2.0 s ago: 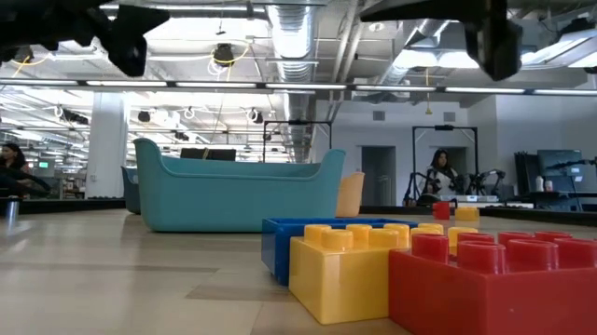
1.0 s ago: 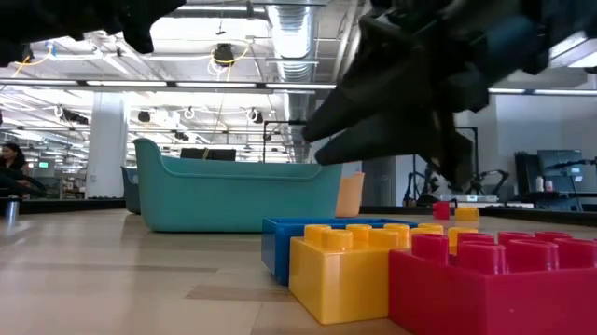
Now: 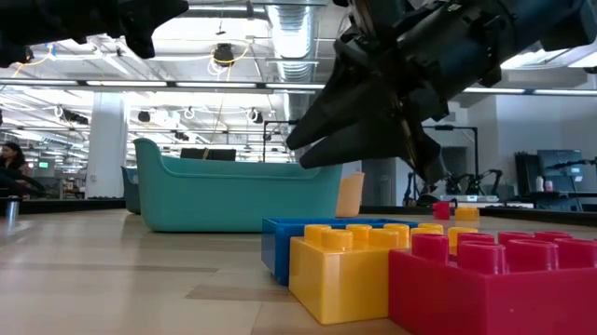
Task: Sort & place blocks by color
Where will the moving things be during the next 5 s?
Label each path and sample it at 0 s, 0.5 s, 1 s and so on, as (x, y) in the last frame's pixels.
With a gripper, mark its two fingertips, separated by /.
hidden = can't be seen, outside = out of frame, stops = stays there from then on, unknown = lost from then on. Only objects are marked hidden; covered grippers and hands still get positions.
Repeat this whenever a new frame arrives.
robot's left gripper: (187, 2)/outside (187, 2)/outside outside outside outside outside outside outside outside stops
robot's right gripper: (289, 142)/(303, 162) (268, 110)/(282, 131) (281, 81)/(297, 100) (252, 77)/(271, 97) (348, 97)/(365, 121) (470, 130)/(477, 136) (462, 108)/(480, 138) (434, 81)/(464, 127) outside outside outside

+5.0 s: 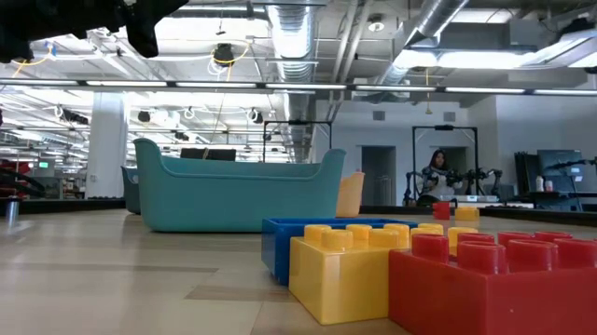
red block: hidden hidden hidden hidden hidden hidden hidden (394, 80) (317, 53) (240, 26) (202, 32)
robot's left gripper: outside outside outside outside outside outside outside (189, 6)/outside (199, 27)/outside (216, 47)/(195, 13) (231, 62)/(214, 33)
robot's right gripper: outside outside outside outside outside outside outside (335, 26)/(349, 33) outside/(240, 3) outside (194, 6)/(205, 21)

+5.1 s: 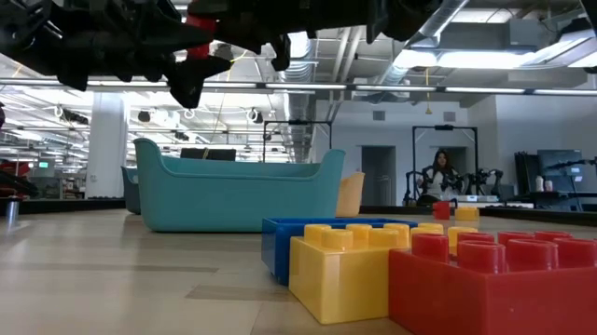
red block: (200, 37) (210, 59) (211, 123) hidden hidden hidden hidden hidden hidden hidden hidden
robot's left gripper: (231, 63)/(216, 39) (228, 79)/(223, 71) (216, 145)/(218, 142) (193, 165)/(206, 161) (212, 87)/(209, 63) (205, 68)/(195, 39) (204, 60)/(192, 30) (204, 58)/(192, 27) (204, 58)/(192, 27) (204, 58)/(193, 27) (204, 54)/(190, 21)
robot's right gripper: (194, 7)/(205, 22) (193, 22)/(212, 43) (199, 66)/(227, 84) (211, 76)/(240, 92) (326, 98)/(356, 99) (397, 167)/(428, 163) (407, 164)/(436, 174) (452, 179)/(487, 183) (452, 183)/(485, 188) (456, 189)/(488, 195) (457, 223)/(491, 224)

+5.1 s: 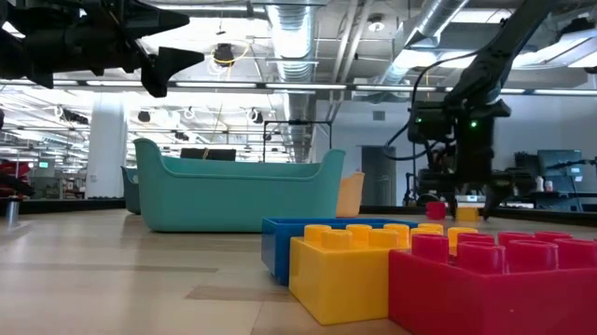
yellow block: (466, 214) (453, 189) (365, 144) (312, 135) hidden hidden hidden hidden hidden hidden hidden
robot's left gripper: (204, 54)/(190, 21) (204, 53)/(190, 19) (204, 52)/(191, 19) (203, 49)/(188, 14) (202, 45)/(184, 10) (190, 32)/outside (53, 116)/outside outside outside outside (4, 192)/outside
robot's right gripper: (466, 222)/(499, 221) (465, 206)/(480, 207) (352, 127)/(361, 136) (289, 116)/(308, 134) (273, 32)/(293, 67) outside/(346, 36) outside/(423, 1) outside outside outside outside

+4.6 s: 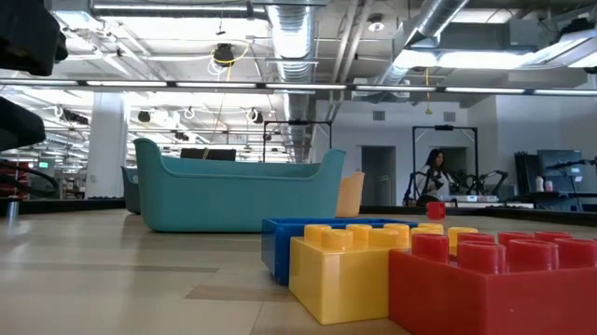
blue block: hidden hidden hidden hidden hidden (120, 87) (229, 111) hidden hidden hidden hidden
robot's left gripper: outside outside outside outside outside (63, 141)/(15, 148) (251, 119)/(241, 124) (256, 138)/(247, 144) (244, 10)/outside (204, 10)/outside (206, 13)/outside
robot's right gripper: outside outside outside outside outside outside outside outside outside (310, 29)/(347, 64) (347, 62)/(378, 77)

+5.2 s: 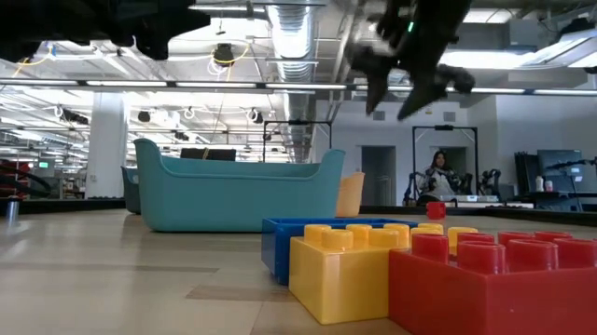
red block: (436, 210) (436, 210) (436, 210) (440, 211) (435, 211) (403, 171) (329, 91) (239, 58) (198, 81) hidden hidden
robot's left gripper: (210, 17)/outside (212, 16)/outside (208, 4)/outside (208, 4)/outside (209, 4)/outside outside outside outside outside stops
robot's right gripper: (366, 112)/(398, 118) (404, 158)/(434, 154) (427, 198)/(458, 196) (438, 217)/(456, 218) (431, 218)/(448, 218) (412, 197)/(428, 200) (327, 83)/(337, 96) (227, 49)/(238, 63) (191, 69)/(207, 89) (197, 38)/(221, 68) (336, 19)/(361, 44)

